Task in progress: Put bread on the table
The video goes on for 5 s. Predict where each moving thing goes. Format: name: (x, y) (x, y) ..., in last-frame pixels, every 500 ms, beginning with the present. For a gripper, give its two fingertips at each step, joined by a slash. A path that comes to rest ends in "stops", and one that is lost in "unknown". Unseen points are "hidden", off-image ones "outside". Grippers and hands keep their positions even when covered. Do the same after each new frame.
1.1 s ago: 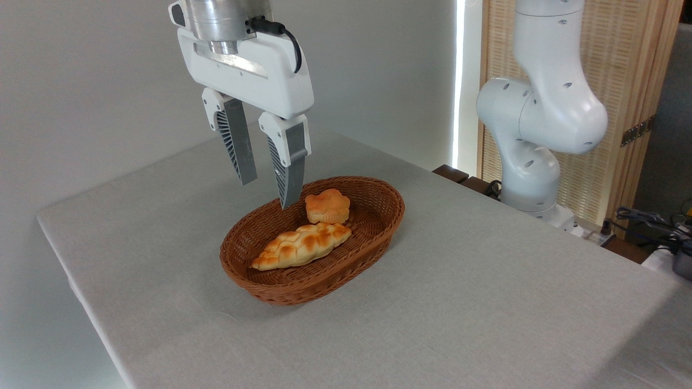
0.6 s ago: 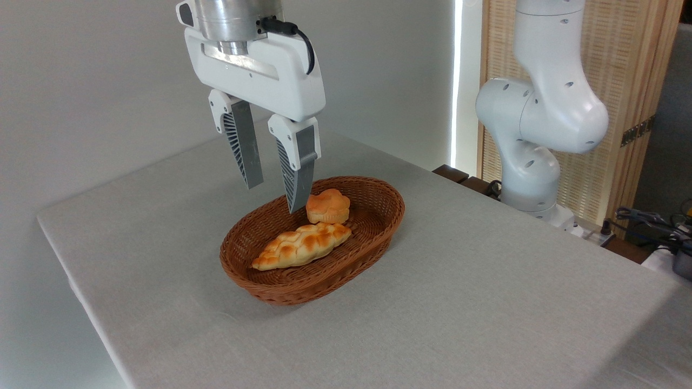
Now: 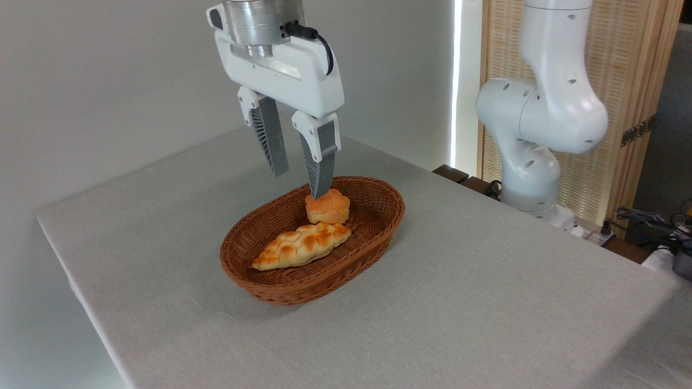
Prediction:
small round orange bun: (328, 206) (328, 206) (327, 207) (325, 207) (319, 206) (306, 203) (330, 239) (355, 276) (374, 305) stops
robot gripper: (278, 176)/(317, 199) (302, 182)/(329, 205) (311, 189)/(332, 209) (317, 197)/(333, 211) (315, 199)/(328, 212) (302, 194)/(316, 209) (326, 226)/(347, 248) (351, 257)/(378, 287) (357, 267)/(390, 302) (289, 193)/(323, 223) (248, 151)/(284, 178)

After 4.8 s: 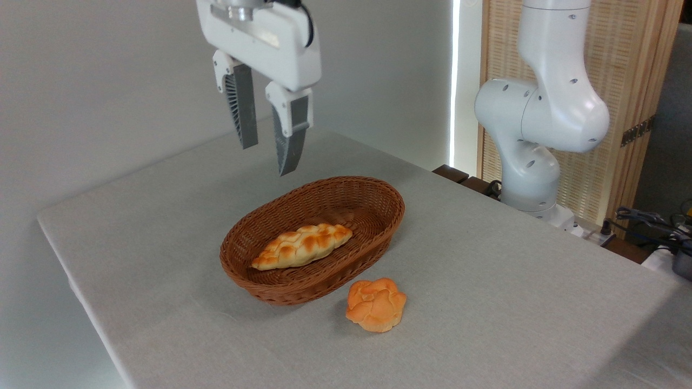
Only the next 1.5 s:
robot gripper: (248, 148)/(283, 175) (249, 156)/(284, 183) (250, 165)/(285, 190) (251, 173)/(285, 198)

